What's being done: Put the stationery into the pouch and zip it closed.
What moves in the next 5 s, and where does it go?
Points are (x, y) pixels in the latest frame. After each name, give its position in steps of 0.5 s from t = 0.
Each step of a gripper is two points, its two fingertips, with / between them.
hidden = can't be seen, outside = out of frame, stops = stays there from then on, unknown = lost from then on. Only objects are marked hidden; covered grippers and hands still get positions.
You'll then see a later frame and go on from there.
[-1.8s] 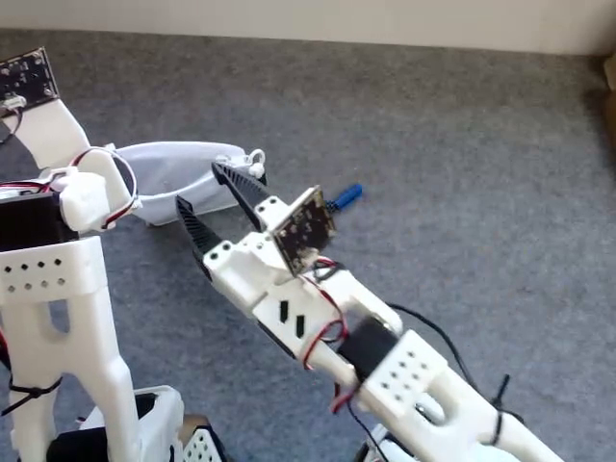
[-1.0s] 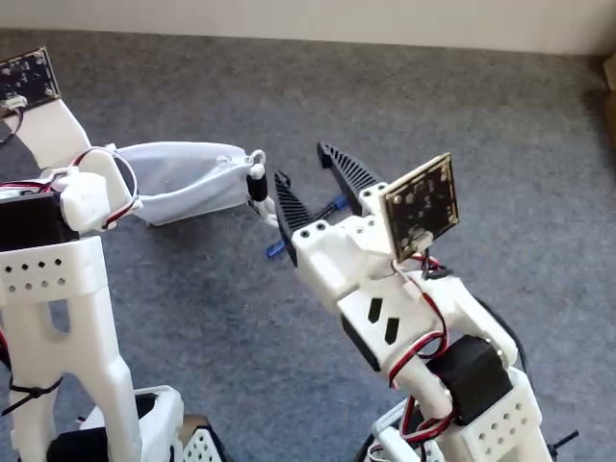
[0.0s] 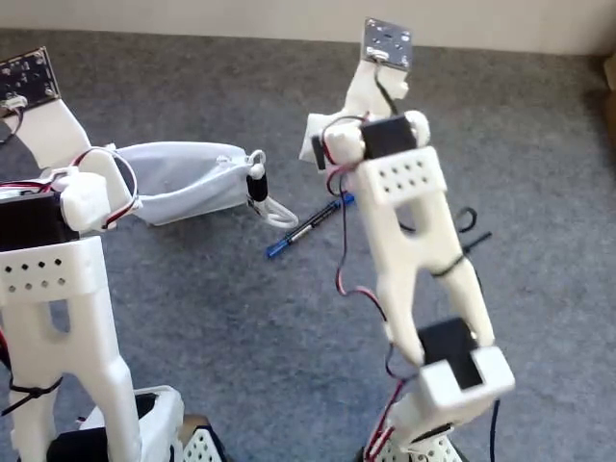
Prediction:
blue marker pen: (315, 221) (315, 221) (315, 221) (316, 223) (321, 229) (321, 229) (322, 229) (326, 230) (330, 231) (346, 226) (356, 227)
right gripper: (329, 166)/(368, 160) (327, 178)/(364, 173) (326, 190)/(361, 187) (326, 200)/(359, 197) (333, 199)/(362, 195) (335, 191)/(368, 190) (333, 184)/(371, 189) (333, 190)/(360, 193) (333, 197)/(350, 197) (337, 187)/(350, 186) (337, 180)/(350, 177)

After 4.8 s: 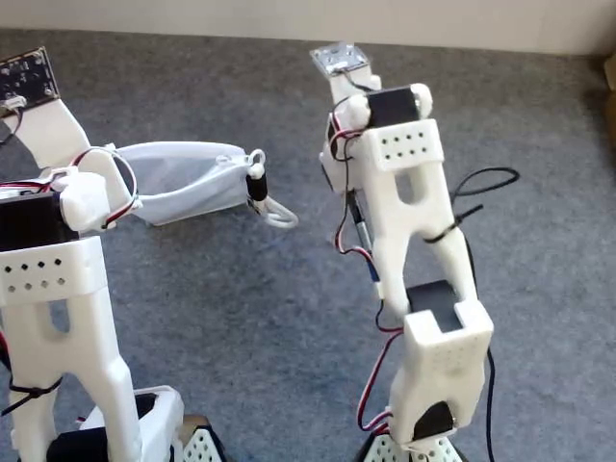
blue marker pen: (359, 221) (351, 237) (340, 215) (340, 191) (348, 172) (355, 154) (369, 135) (265, 93) (202, 113) hidden hidden
right gripper: (342, 175)/(354, 172) (330, 188)/(344, 184) (329, 177)/(349, 174) (336, 164)/(360, 162) (347, 152)/(372, 152) (357, 141)/(384, 142) (372, 128)/(403, 131) (263, 80)/(292, 77) (195, 93)/(219, 86) (187, 98)/(216, 82) (189, 96)/(225, 69)

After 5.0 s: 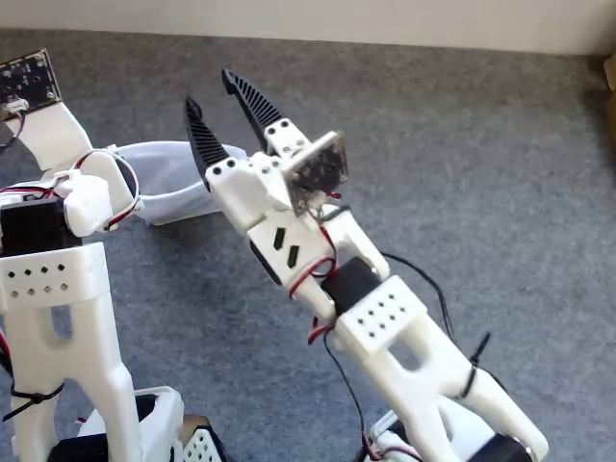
translucent white zipper pouch: (179, 182) (179, 182) (179, 182) (179, 182) (180, 181) (182, 184) (193, 193) (237, 206) (297, 221) (337, 239) (351, 227)
blue marker pen: hidden hidden hidden hidden hidden hidden hidden (232, 215) (271, 231) hidden (322, 221)
left gripper: (126, 188)/(134, 193) (126, 188)/(134, 193) (126, 188)/(134, 193) (126, 188)/(134, 193) (126, 188)/(134, 193) (128, 187)/(135, 193) (139, 183)/(146, 188) (193, 186)/(203, 193) (255, 200)/(276, 221) (256, 200)/(296, 248) (247, 210)/(291, 273)
right gripper: (189, 96)/(225, 69) (216, 136)/(252, 111) (237, 172)/(273, 148) (237, 183)/(271, 164) (250, 181)/(264, 176) (259, 201)/(271, 194) (272, 251)/(283, 243) (279, 305)/(291, 295) (288, 312)/(302, 300) (296, 304)/(312, 291) (322, 282)/(342, 269)

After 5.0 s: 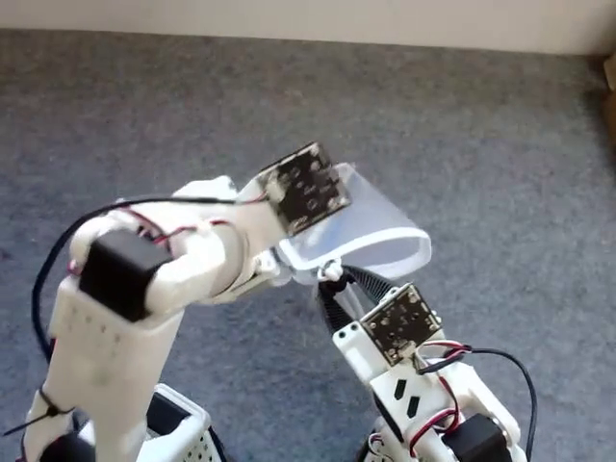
translucent white zipper pouch: (351, 227) (346, 218) (346, 218) (347, 214) (346, 206) (344, 199) (344, 199) (344, 199) (344, 198) (344, 197) (336, 205)
left gripper: (247, 210)/(291, 273) (262, 223)/(300, 283) (296, 234)/(313, 262) (310, 231)/(316, 238) (309, 229)/(315, 236) (308, 227)/(314, 234) (308, 227)/(314, 234) (308, 227)/(314, 234) (307, 226)/(313, 233) (306, 225)/(312, 232) (295, 230)/(301, 236)
right gripper: (322, 282)/(342, 269) (326, 274)/(346, 260) (326, 274)/(346, 260) (328, 271)/(347, 258) (344, 252)/(362, 243) (360, 233)/(377, 227) (370, 222)/(388, 215) (394, 217)/(412, 210) (420, 205)/(438, 201) (448, 196)/(466, 193) (464, 194)/(482, 193)

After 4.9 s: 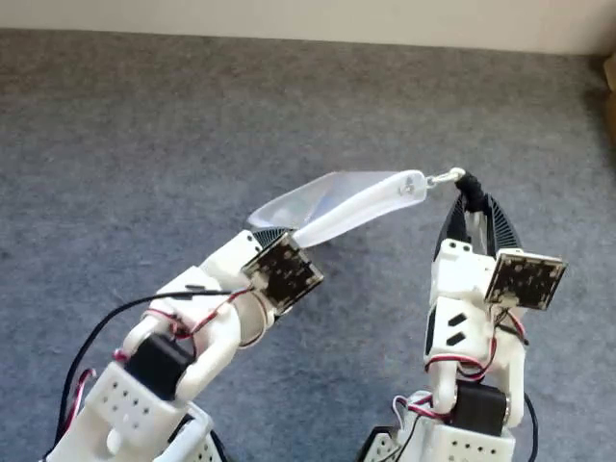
translucent white zipper pouch: (337, 205) (330, 205) (327, 202) (324, 198) (323, 201) (323, 214) (323, 226) (329, 287) stops
blue marker pen: hidden hidden hidden hidden hidden hidden (306, 223) (337, 284) stops
left gripper: (295, 230)/(301, 236) (293, 230)/(299, 236) (288, 229)/(295, 235) (283, 229)/(290, 234) (274, 229)/(290, 241) (260, 233)/(296, 260) (246, 236)/(302, 279) (208, 240)/(271, 276) (190, 241)/(199, 243) (201, 250)/(206, 251) (184, 272)/(190, 273)
right gripper: (463, 195)/(481, 193) (466, 191)/(484, 189) (453, 194)/(483, 193) (441, 198)/(481, 198) (436, 199)/(483, 200) (443, 196)/(492, 198) (449, 193)/(500, 195) (449, 206)/(497, 209) (449, 207)/(457, 208) (438, 227)/(445, 227) (419, 262)/(427, 262)

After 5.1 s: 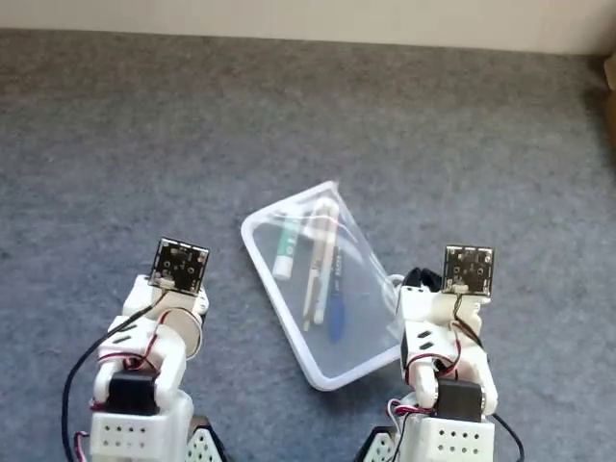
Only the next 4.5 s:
left gripper: (180, 276)/(187, 277) (180, 277)/(187, 278) (173, 305)/(180, 306) (170, 325)/(177, 326) stops
right gripper: (416, 269)/(423, 269) (405, 290)/(413, 290) (405, 314)/(413, 314) stops

